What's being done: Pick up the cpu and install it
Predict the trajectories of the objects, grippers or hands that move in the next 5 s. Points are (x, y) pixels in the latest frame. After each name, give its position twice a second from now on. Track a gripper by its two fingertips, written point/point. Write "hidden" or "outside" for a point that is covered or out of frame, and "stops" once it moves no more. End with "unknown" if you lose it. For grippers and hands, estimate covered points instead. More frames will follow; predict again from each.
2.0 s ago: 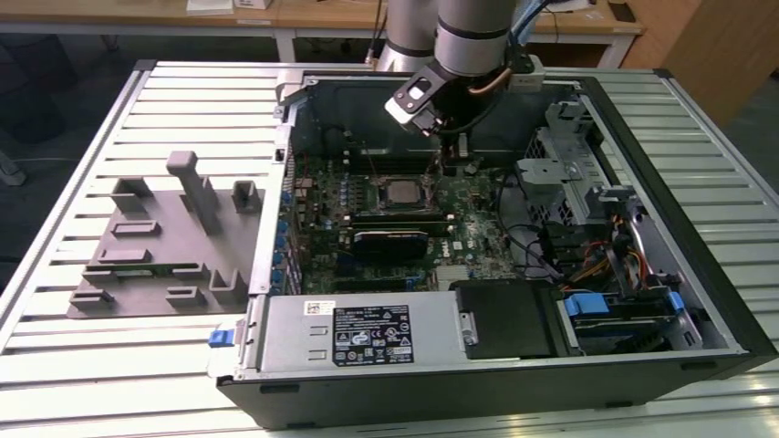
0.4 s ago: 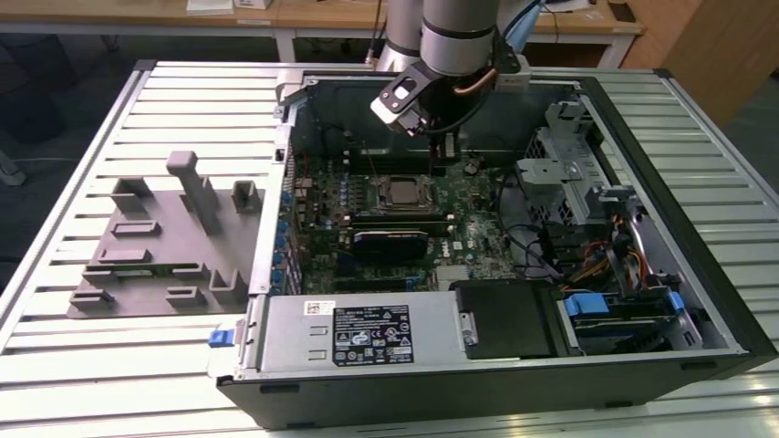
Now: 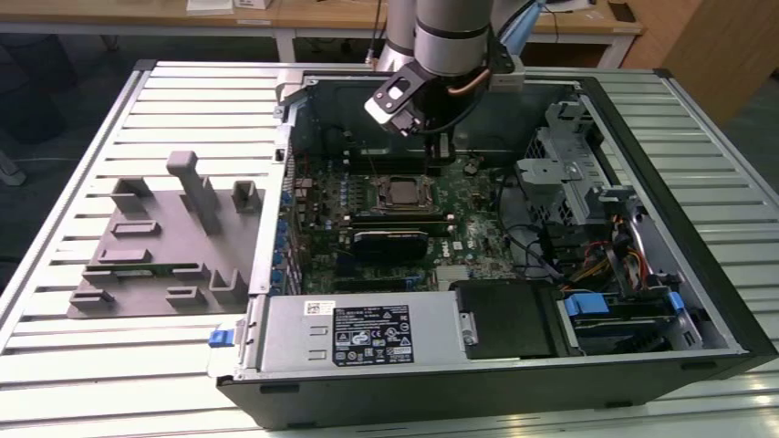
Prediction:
gripper: (432, 174)/(432, 174) (425, 175)/(425, 174) (418, 175)/(418, 175) (413, 176)/(413, 176) (409, 178)/(409, 177) stops

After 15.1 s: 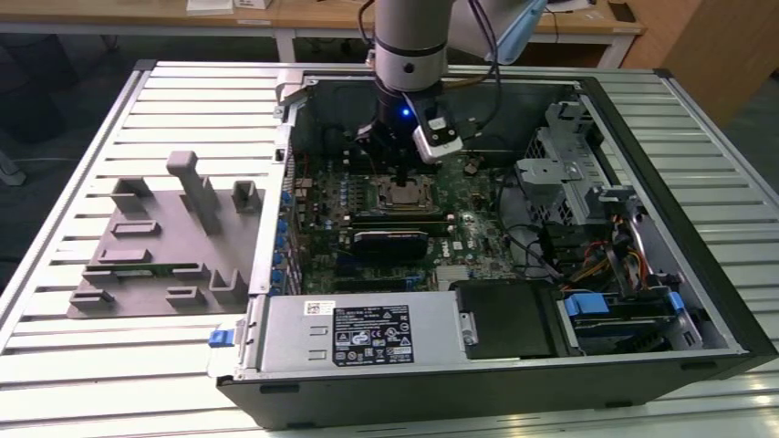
gripper: (402, 183)/(402, 183) (399, 184)/(399, 184) (398, 185)/(398, 185) (396, 186)/(395, 186) (394, 186)/(393, 186) (392, 188)/(391, 188) (390, 189)/(390, 189) stops

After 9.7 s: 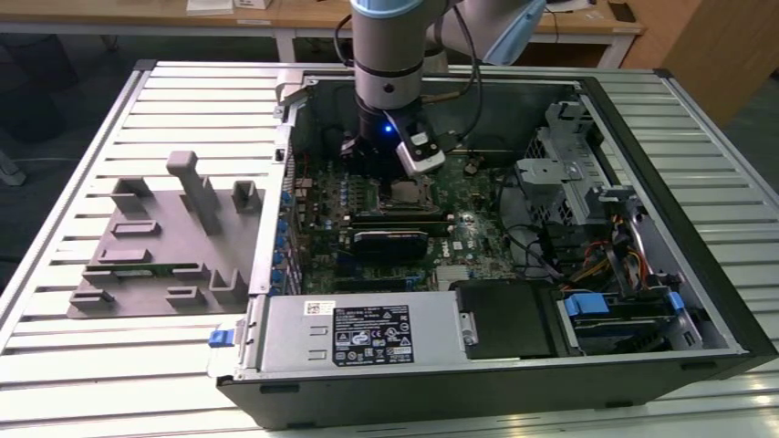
gripper: (387, 193)/(387, 193) (388, 193)/(388, 193) (390, 192)/(389, 192) (390, 192)/(390, 192) (390, 190)/(390, 190) (391, 186)/(390, 186) (391, 181)/(390, 181) (391, 177)/(391, 177) (391, 177)/(391, 177) (396, 177)/(396, 177) (404, 177)/(404, 177)

